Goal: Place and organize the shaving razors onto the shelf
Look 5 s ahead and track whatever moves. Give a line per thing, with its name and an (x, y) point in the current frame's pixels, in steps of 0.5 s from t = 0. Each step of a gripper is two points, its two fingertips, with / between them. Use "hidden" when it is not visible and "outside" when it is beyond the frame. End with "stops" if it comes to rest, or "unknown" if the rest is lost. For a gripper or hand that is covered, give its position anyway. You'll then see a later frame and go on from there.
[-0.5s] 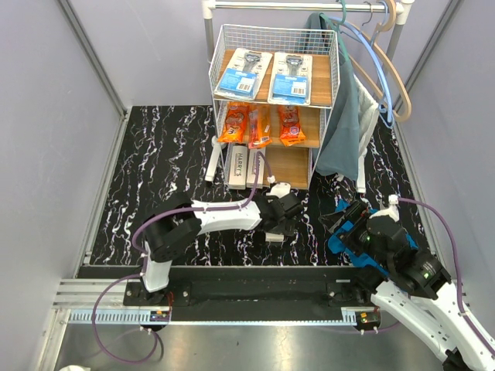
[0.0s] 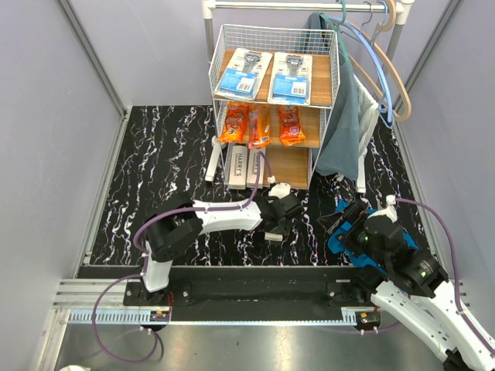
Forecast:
white Harry's razor box: (275, 220) (236, 207) (196, 195) (183, 194) (191, 194) (193, 196) (193, 196) (203, 200) (238, 210) (273, 204) (284, 197)
blue cloth: (370, 237) (371, 239) (372, 241) (377, 242) (380, 243) (380, 243) (380, 243) (378, 240) (371, 231) stops
robot's left gripper: (267, 225)/(282, 228) (246, 221)/(263, 222) (195, 207)/(210, 201) (185, 212)/(197, 203) (191, 208)/(201, 198) (194, 210)/(203, 201) (192, 210)/(204, 199) (170, 205)/(193, 192) (157, 210)/(183, 198) (159, 214)/(184, 202) (160, 215)/(186, 203)
robot's right gripper: (319, 219)/(336, 234) (308, 215)/(325, 230) (237, 223)/(261, 229) (192, 222)/(215, 220) (192, 219)/(209, 217) (191, 214)/(206, 214) (195, 212)/(203, 213) (195, 214)/(203, 214) (238, 228)/(245, 229) (278, 221)/(284, 224) (288, 207)/(294, 211)

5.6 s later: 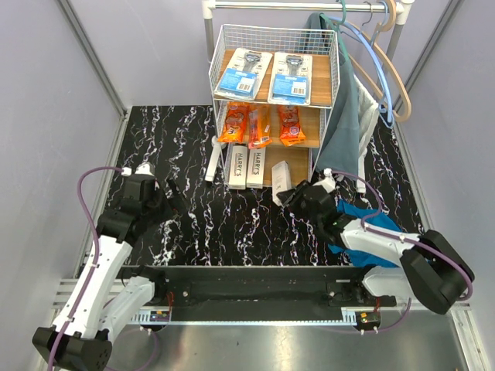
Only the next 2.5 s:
white Harry's razor box: (282, 182) (275, 172) (271, 169) (273, 171) stops
blue cloth: (370, 236) (377, 250) (379, 252) (377, 250) (371, 246) (370, 243)
robot's right gripper: (280, 194)/(285, 198) (271, 184)/(276, 188) (266, 180)/(271, 184) (265, 180)/(279, 195) (274, 176)/(289, 191) (282, 187)/(301, 200)

